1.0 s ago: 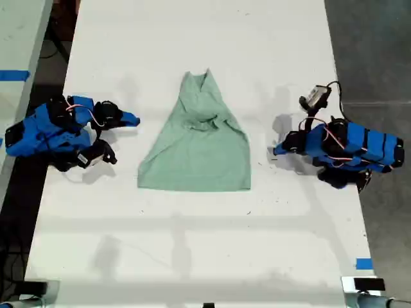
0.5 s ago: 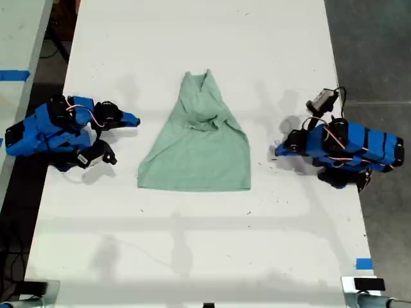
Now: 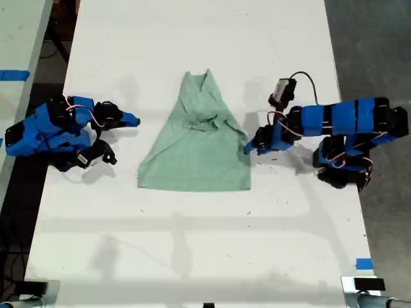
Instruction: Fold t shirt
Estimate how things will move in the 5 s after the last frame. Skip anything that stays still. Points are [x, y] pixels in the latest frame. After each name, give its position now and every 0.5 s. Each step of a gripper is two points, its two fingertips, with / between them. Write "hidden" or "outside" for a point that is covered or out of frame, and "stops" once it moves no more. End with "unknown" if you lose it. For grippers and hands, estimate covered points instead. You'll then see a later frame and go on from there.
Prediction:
robot's right gripper: [255, 150]/[263, 152] [252, 155]/[259, 156] [252, 150]/[253, 150] [222, 154]/[223, 154] [203, 153]/[211, 152] [231, 144]/[234, 145] [268, 152]/[269, 153] [272, 155]/[273, 155] [273, 155]/[274, 155] [273, 155]/[274, 156] [274, 156]/[277, 157]

